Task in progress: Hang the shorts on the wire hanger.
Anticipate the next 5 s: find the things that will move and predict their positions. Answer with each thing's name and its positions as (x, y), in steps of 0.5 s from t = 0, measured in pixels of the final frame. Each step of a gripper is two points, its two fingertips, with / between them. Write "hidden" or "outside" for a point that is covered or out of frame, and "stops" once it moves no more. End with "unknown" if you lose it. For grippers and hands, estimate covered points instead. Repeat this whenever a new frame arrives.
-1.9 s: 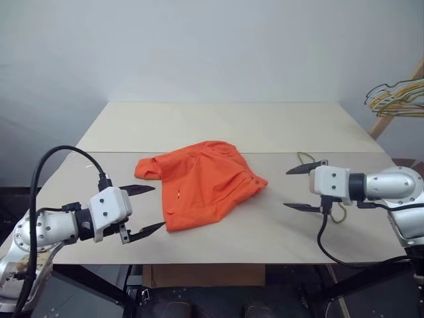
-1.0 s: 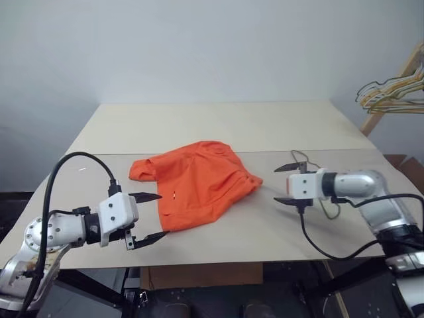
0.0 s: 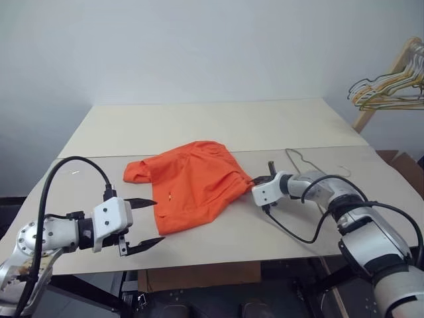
orange shorts: (190, 185) (188, 189) (185, 191) (187, 193) (196, 204) (204, 187) (209, 164) (205, 194) (203, 210) (202, 213) (200, 213)
green wire hanger: (315, 179) (313, 178) (309, 177) (309, 177) (311, 178) (312, 178) (308, 175) (307, 176) (311, 177) (310, 176) (307, 176)
left gripper: (158, 203)/(165, 237) (156, 210)/(158, 241) (159, 223)/(157, 246) (152, 232)/(152, 239) (134, 245)/(134, 248) (140, 211)/(140, 213) (142, 182)/(142, 185) (136, 245)/(136, 248) (134, 266)/(139, 288) (148, 222)/(148, 261) (182, 187)/(185, 229)
right gripper: (251, 181)/(252, 185) (250, 184)/(251, 187) (251, 187)/(251, 190) (254, 190)/(255, 193) (267, 221)/(268, 224) (269, 201)/(269, 204) (268, 179)/(268, 182) (271, 215)/(272, 218) (277, 227)/(284, 240) (297, 182)/(290, 204) (305, 176)/(288, 190)

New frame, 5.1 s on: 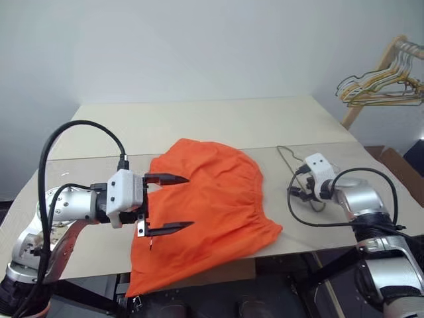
green wire hanger: (307, 176) (304, 175) (302, 174) (273, 117) (238, 102) (225, 107) (207, 102) (182, 100) (180, 104) (191, 98) (230, 107)
left gripper: (189, 181)/(194, 223) (191, 182)/(195, 224) (191, 174)/(198, 215) (192, 125)/(211, 136) (200, 107)/(220, 109) (208, 103)/(211, 103) (191, 100)/(194, 102) (151, 103)/(154, 105) (145, 104)/(149, 107) (159, 120)/(163, 128) (185, 162)/(190, 185)
right gripper: (305, 178)/(287, 189) (295, 188)/(288, 192) (299, 189)/(296, 192) (277, 153)/(274, 155) (250, 147)/(248, 149) (242, 150)/(240, 153) (248, 155)/(235, 178) (251, 168)/(249, 192) (236, 172)/(236, 188) (234, 176)/(234, 183) (253, 188)/(253, 191)

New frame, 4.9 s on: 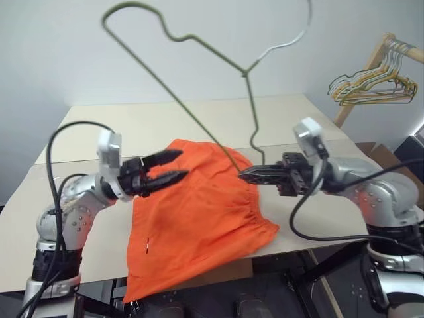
orange shorts: (195, 216) (191, 217) (183, 221) (184, 220) (183, 219) (181, 219) (183, 217) (192, 212) (194, 211) (187, 214) (182, 217)
green wire hanger: (212, 84) (287, 184) (298, 214) (293, 216) (284, 208) (272, 198) (263, 192) (261, 180) (252, 168) (233, 163) (221, 163)
left gripper: (183, 152)/(189, 172) (192, 194)/(193, 226) (194, 199)/(192, 233) (191, 202)/(188, 235) (189, 204)/(186, 237) (188, 205)/(186, 238) (188, 205)/(187, 238) (193, 193)/(194, 226) (192, 148)/(197, 182) (193, 132)/(192, 163) (193, 144)/(187, 169)
right gripper: (238, 174)/(238, 176) (298, 238)/(298, 240) (315, 263)/(315, 266) (312, 267)/(312, 269) (306, 255)/(306, 258) (294, 241)/(294, 243) (282, 231)/(282, 234) (278, 221)/(278, 224) (276, 209)/(276, 212) (266, 197)/(266, 199) (259, 193)/(259, 195)

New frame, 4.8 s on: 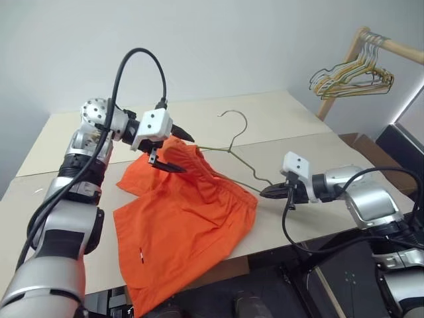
orange shorts: (182, 217) (181, 218) (180, 219) (176, 216) (172, 215) (173, 215) (182, 216) (196, 215) (212, 206) (218, 203) (219, 205)
green wire hanger: (223, 162) (218, 164) (214, 164) (211, 156) (206, 148) (200, 149) (198, 160) (203, 169) (215, 163) (219, 160) (222, 163)
left gripper: (195, 141)/(187, 171) (191, 149)/(187, 166) (186, 154)/(186, 161) (182, 146)/(182, 153) (178, 139)/(179, 147) (170, 141)/(171, 149) (167, 150)/(167, 157) (171, 157)/(170, 163) (184, 149)/(183, 155) (189, 146)/(188, 152) (191, 147)/(190, 154)
right gripper: (260, 192)/(260, 195) (259, 193)/(259, 196) (259, 189)/(258, 195) (260, 181)/(252, 195) (249, 197)/(237, 206) (243, 198)/(239, 202) (254, 197)/(253, 200) (268, 189)/(268, 191) (266, 166)/(266, 169) (260, 160)/(258, 168) (260, 162)/(253, 178)

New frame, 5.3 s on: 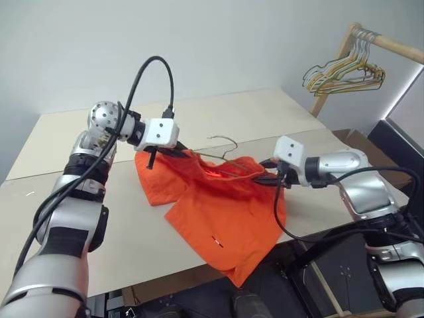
orange shorts: (220, 207) (219, 207) (219, 206) (238, 193) (290, 182) (339, 172) (364, 164) (375, 166) (375, 170) stops
green wire hanger: (221, 166) (227, 167) (227, 163) (259, 142) (325, 121) (405, 123) hidden hidden hidden hidden hidden
left gripper: (189, 150)/(189, 157) (197, 151)/(197, 158) (197, 148)/(196, 156) (184, 90)/(190, 126) (190, 102)/(203, 135) (204, 119)/(218, 152) (203, 126)/(217, 160) (207, 127)/(221, 161) (213, 121)/(227, 158) (213, 122)/(228, 159) (212, 115)/(227, 155)
right gripper: (258, 164)/(252, 180) (254, 167)/(248, 184) (251, 173)/(247, 178) (279, 162)/(278, 164) (333, 151)/(332, 154) (384, 135)/(382, 138) (402, 121)/(401, 124) outside outside outside outside

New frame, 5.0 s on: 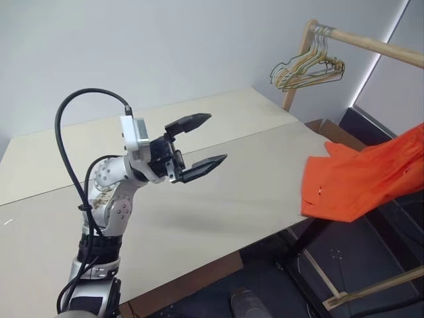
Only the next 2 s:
orange shorts: (375, 170) (374, 179) (374, 180) (390, 198) (407, 217)
left gripper: (212, 115)/(227, 155) (213, 117)/(229, 156) (192, 119)/(209, 152) (162, 148)/(182, 173) (151, 160)/(173, 183)
right gripper: outside outside (414, 86)/(388, 99) (340, 108)/(311, 126) (292, 148)/(276, 170)

